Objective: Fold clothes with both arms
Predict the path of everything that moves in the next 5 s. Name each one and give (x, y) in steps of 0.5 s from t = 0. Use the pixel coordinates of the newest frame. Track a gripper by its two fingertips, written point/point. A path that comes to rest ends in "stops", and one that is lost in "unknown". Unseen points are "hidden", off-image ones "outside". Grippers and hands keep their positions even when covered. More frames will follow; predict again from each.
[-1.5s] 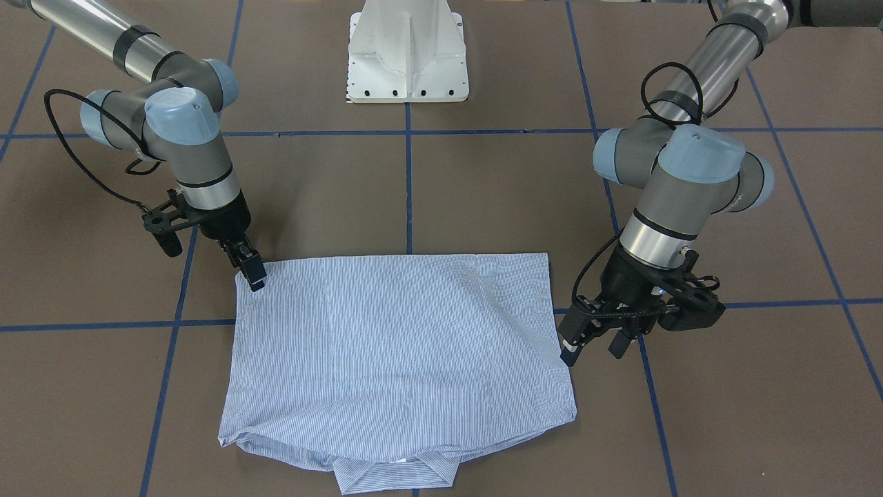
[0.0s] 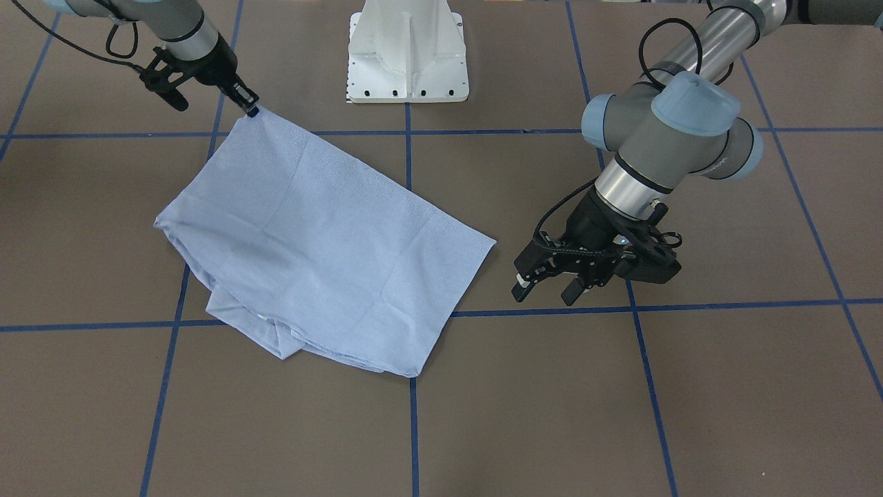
light blue striped shirt: (320, 250) (320, 234) (320, 218) (320, 206) (320, 206) (320, 206) (320, 206) (322, 207) (340, 223) (357, 238) (378, 264)
robot's left gripper: (556, 297)/(510, 292) (519, 248)/(477, 242) (500, 210)/(460, 210) (496, 217)/(460, 219) (490, 220)/(457, 222) (488, 226)/(457, 227) (480, 228)/(456, 229) (477, 231)/(462, 232) (480, 244)/(480, 244) (508, 303)/(507, 303) (523, 410)/(522, 410)
robot's right gripper: (266, 92)/(266, 92) (286, 67)/(272, 53) (263, 157)/(240, 128) (218, 228)/(192, 201) (202, 243)/(176, 215) (199, 249)/(173, 220) (194, 252)/(168, 224) (190, 254)/(164, 226) stops

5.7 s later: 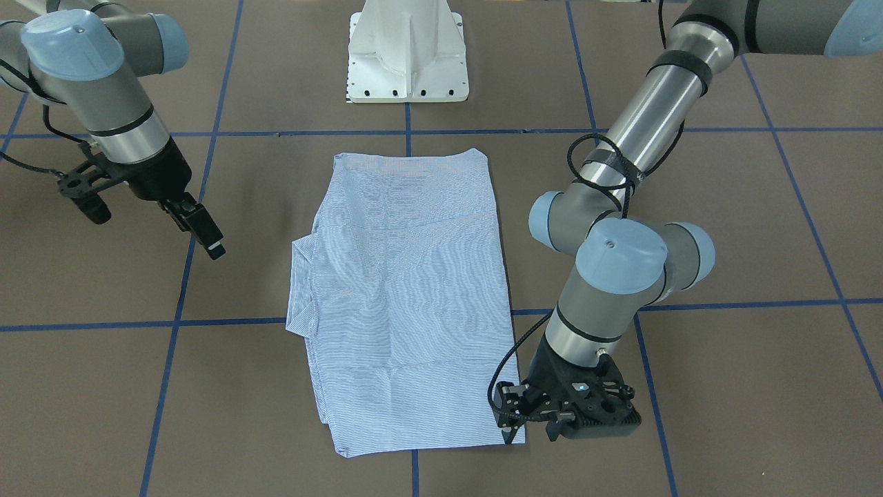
light blue striped shirt: (408, 306) (408, 306) (408, 306) (408, 306) (408, 306) (408, 306) (408, 306) (406, 298) (403, 288) (400, 279) (397, 271)
robot's left gripper: (543, 437)/(511, 438) (575, 323)/(522, 317) (598, 290)/(546, 282) (600, 290)/(549, 282) (603, 290)/(551, 282) (605, 291)/(553, 284) (605, 291)/(553, 284) (606, 289)/(554, 281) (599, 272)/(549, 263) (540, 194)/(501, 188) (494, 146)/(465, 151)
robot's right gripper: (217, 256)/(189, 230) (291, 227)/(263, 205) (320, 200)/(297, 176) (337, 186)/(316, 163) (338, 189)/(318, 168) (344, 190)/(325, 171) (348, 190)/(332, 174) (342, 180)/(342, 180) (341, 169)/(341, 168) (342, 145)/(342, 145) (342, 138)/(342, 138)

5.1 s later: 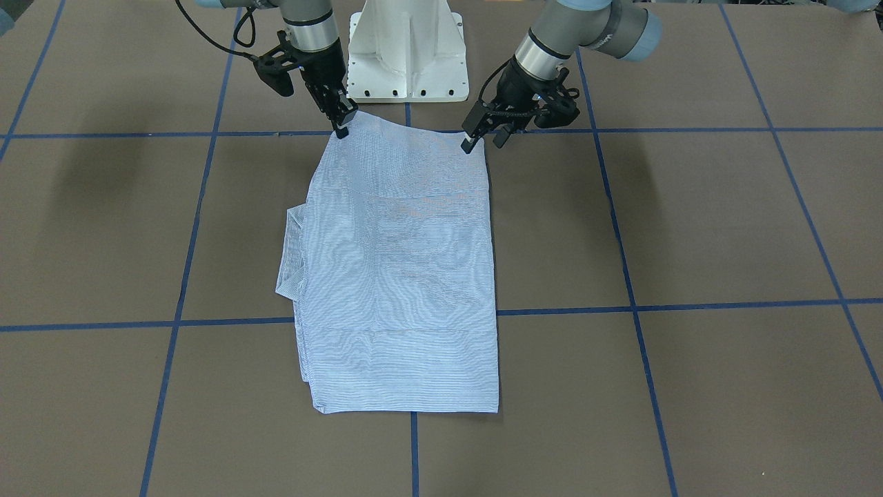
light blue striped shirt: (396, 269) (395, 268) (395, 266) (394, 264) (393, 254) (392, 251) (393, 262) (395, 283) (397, 308) (398, 323) (395, 325)
robot's left gripper: (492, 143)/(464, 149) (493, 143)/(470, 151) (489, 147)/(473, 152) (484, 143)/(470, 147) (471, 138)/(471, 138) (458, 91)/(458, 91) (472, 141)/(472, 141) (490, 225)/(490, 225) (492, 283)/(491, 283) (492, 322)/(491, 322) (508, 358)/(484, 368)
robot's right gripper: (343, 138)/(342, 137) (343, 136)/(343, 136) (343, 136)/(343, 136) (344, 135)/(344, 135) (343, 133)/(343, 133) (326, 122)/(325, 121) (315, 164)/(314, 164) (317, 254)/(317, 254) (319, 325)/(318, 324) (317, 364)/(315, 362) (317, 401)/(301, 388)

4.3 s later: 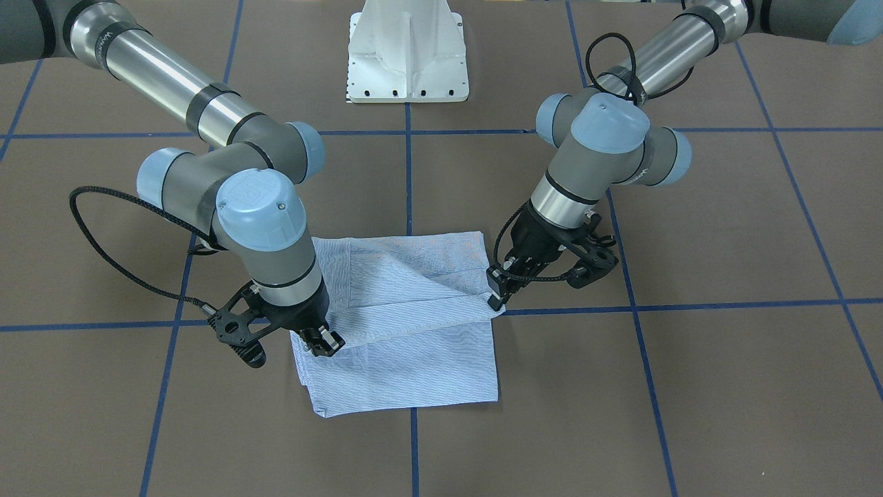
light blue striped shirt: (399, 322) (396, 324) (394, 327) (392, 329) (394, 329) (395, 330) (396, 330) (395, 331) (388, 338) (370, 355) (340, 382)
robot's left gripper: (494, 305)/(494, 305) (498, 344)/(481, 351) (516, 363)/(489, 373) (525, 333)/(503, 336) (548, 293)/(528, 293) (555, 293)/(534, 293) (558, 295)/(538, 295) (559, 295)/(539, 295) (559, 294)/(538, 295) (560, 296)/(539, 297) (549, 298)/(527, 300)
robot's right gripper: (317, 348)/(316, 348) (317, 382)/(312, 378) (318, 417)/(283, 387) (328, 375)/(295, 344) (320, 368)/(316, 364) (344, 365)/(334, 355) (362, 360)/(328, 326) (338, 364)/(320, 345) (316, 374)/(316, 373) (296, 418)/(295, 417) (254, 444)/(253, 443)

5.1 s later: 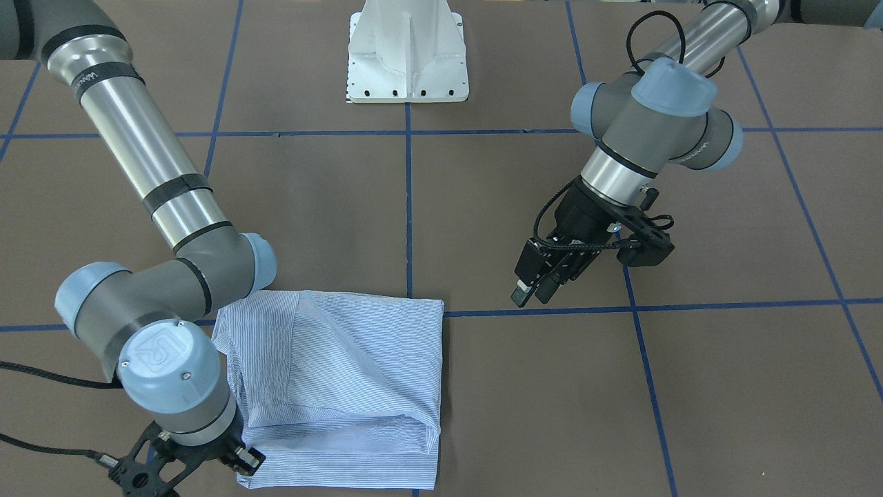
robot's left gripper: (542, 299)/(519, 302) (505, 297)/(483, 301) (498, 279)/(475, 279) (594, 270)/(563, 261) (764, 253)/(714, 235) outside/(851, 212) outside outside outside outside outside
robot's right gripper: (239, 453)/(236, 451) (175, 484)/(158, 470) (115, 469)/(96, 456) (19, 424)/outside outside outside outside outside outside outside outside

